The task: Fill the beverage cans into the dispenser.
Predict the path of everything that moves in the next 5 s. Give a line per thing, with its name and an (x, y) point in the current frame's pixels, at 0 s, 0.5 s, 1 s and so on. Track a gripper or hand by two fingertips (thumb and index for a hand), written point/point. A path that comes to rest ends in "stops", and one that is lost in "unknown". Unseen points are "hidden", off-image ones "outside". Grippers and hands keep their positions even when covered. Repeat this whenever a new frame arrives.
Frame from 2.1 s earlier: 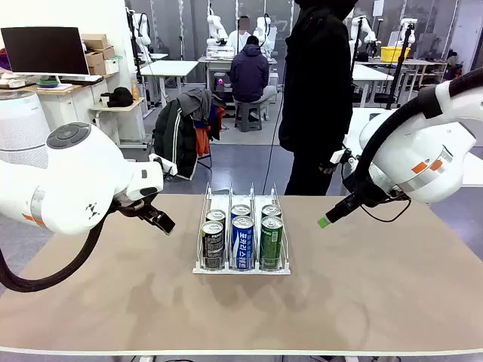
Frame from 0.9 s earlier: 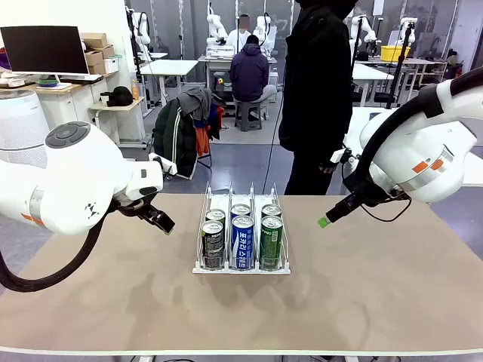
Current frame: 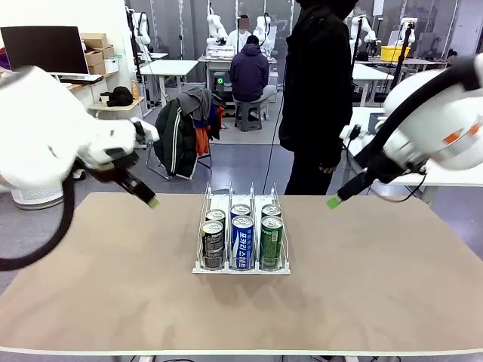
robot's left gripper: (154, 205)/(134, 189) (99, 131)/(84, 115) (80, 109)/(63, 92) (78, 111)/(61, 94) (54, 80)/(32, 62) (54, 71)/(32, 52) (57, 65)/(31, 47) (55, 45)/(26, 27) (53, 30)/(26, 16) (55, 40)/(36, 26) (44, 42)/(31, 30)
robot's right gripper: (343, 198)/(330, 206) (379, 135)/(374, 136) (406, 96)/(402, 97) (408, 90)/(404, 92) (423, 35)/(413, 41) (428, 28)/(417, 36) (428, 24)/(416, 31) (435, 13)/(421, 20) (449, 8)/(438, 12) (459, 5)/(450, 8) (463, 5)/(459, 9)

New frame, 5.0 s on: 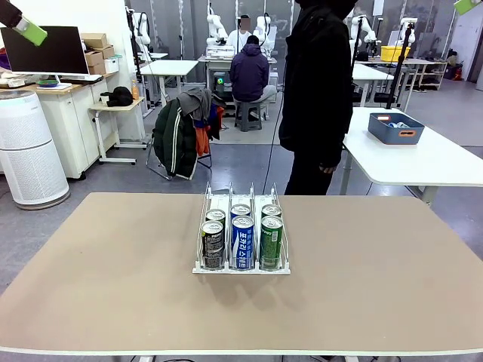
blue plastic basket with orange trim: (396, 128) (396, 128) (396, 128) (396, 128) (396, 128) (396, 128) (396, 128) (396, 128) (396, 128) (394, 128) (386, 110)
hand on the left: (335, 167)/(331, 172) (335, 167)/(331, 172) (335, 167)/(331, 172) (335, 167)/(331, 172) (335, 167)/(331, 172) (335, 167)/(331, 172) (335, 167)/(330, 172) (352, 158)/(347, 164) (396, 135)/(390, 143) (405, 129)/(397, 138) (393, 110)/(385, 121)
robot's left gripper: (44, 42)/(31, 30) (42, 39)/(30, 27) (42, 39)/(30, 27) (42, 39)/(30, 27) (32, 32)/(20, 20) (26, 26)/(13, 15) stops
robot's right gripper: (463, 5)/(459, 9) (467, 4)/(465, 7) (465, 6)/(463, 9) (468, 3)/(465, 6) outside outside stops

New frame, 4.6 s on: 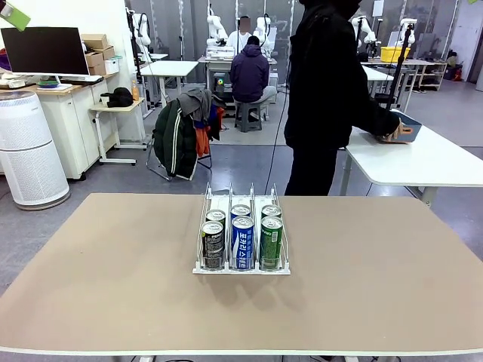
blue plastic basket with orange trim: (394, 127) (384, 106) (373, 99) (344, 108) (296, 118) (268, 124) (259, 129) (251, 133) (248, 132) (244, 131) (243, 131)
black beverage can with lime accent: hidden hidden hidden hidden hidden hidden hidden hidden hidden (240, 127) (237, 109)
hand on the left: (405, 128)/(396, 138) (390, 106)/(382, 117) (365, 98)/(359, 110) (321, 106)/(314, 117) (260, 109)/(255, 124) (228, 111)/(224, 128) (218, 116)/(215, 132) (210, 120)/(206, 136) (215, 120)/(211, 133) (237, 120)/(229, 126) (236, 103)/(235, 111)
hand on the right: outside outside (366, 89)/(376, 88) (352, 97)/(363, 96) (319, 105)/(332, 107) (299, 111)/(312, 114) (292, 116)/(305, 119) (286, 120)/(298, 124) (282, 119)/(292, 123) stops

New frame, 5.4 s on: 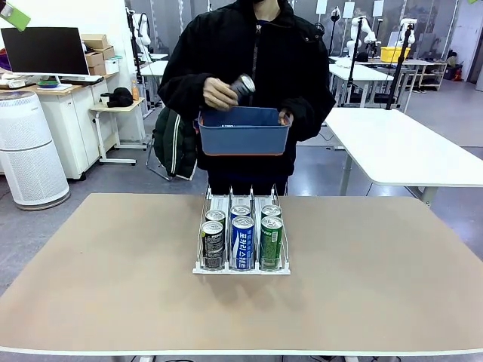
blue plastic basket with orange trim: (244, 131) (249, 124) (251, 125) (252, 130) (249, 123) (244, 124) stops
black beverage can with lime accent: (234, 92) (170, 78) (146, 94) (146, 106) (142, 102) (139, 109) stops
hand on the left: (230, 86)/(237, 97) (185, 79)/(169, 88) (165, 96)/(147, 109) (165, 107)/(147, 121) (161, 100)/(143, 118) (155, 104)/(140, 125) (154, 104)/(138, 124) stops
hand on the right: (281, 121)/(289, 125) (285, 113)/(295, 115) (285, 112)/(297, 114) (286, 114)/(298, 115) (285, 110)/(296, 112) (281, 112)/(291, 119) stops
robot's left gripper: (25, 24)/(12, 13) (25, 24)/(12, 13) (25, 24)/(12, 13) (25, 24)/(12, 13) (25, 24)/(12, 13) (25, 24)/(12, 13) (28, 25)/(15, 15) (50, 35)/(36, 28) (72, 46)/(58, 39) (89, 63)/(76, 57) (111, 72)/(95, 66)

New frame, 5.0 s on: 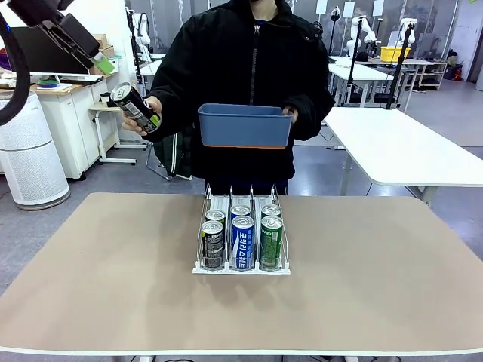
hand on the left: (150, 103)/(137, 124) (149, 104)/(135, 125) (148, 104)/(133, 126) (148, 104)/(132, 126) (147, 104)/(131, 126) (148, 104)/(133, 126) (150, 104)/(134, 125) (150, 103)/(134, 125) (149, 103)/(133, 124) (159, 104)/(144, 126) (180, 106)/(168, 130)
robot's left gripper: (111, 72)/(95, 66) (123, 86)/(106, 79) (128, 94)/(110, 87) (135, 103)/(118, 97) (137, 105)/(120, 99) (138, 107)/(125, 102) (133, 105)/(132, 104) (135, 105)/(127, 102) stops

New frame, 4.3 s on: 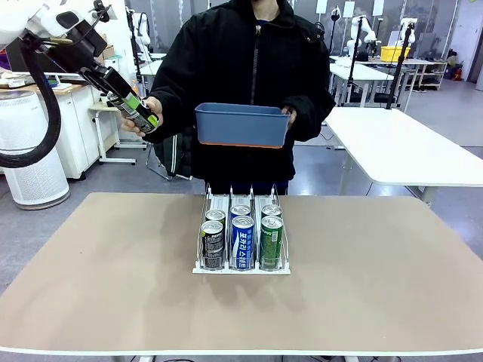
black beverage can with lime accent: (134, 109) (134, 110) (134, 110) (134, 110) (134, 111) (136, 115) (150, 138) (167, 177) (176, 201) (180, 208) (189, 212)
hand on the left: (150, 103)/(134, 125) (171, 105)/(158, 128) (193, 107)/(182, 132) (205, 108)/(196, 133) (203, 107)/(194, 131) (202, 106)/(194, 129) (206, 108)/(198, 130) (207, 108)/(200, 130) stops
robot's left gripper: (136, 106)/(126, 101) (136, 106)/(126, 102) (136, 106)/(126, 102) (136, 106)/(126, 102) (136, 106)/(126, 102) (137, 110)/(127, 106) (153, 121)/(141, 120) (169, 167)/(160, 159) (181, 202)/(173, 193) (181, 204)/(174, 195) (191, 210)/(184, 199)

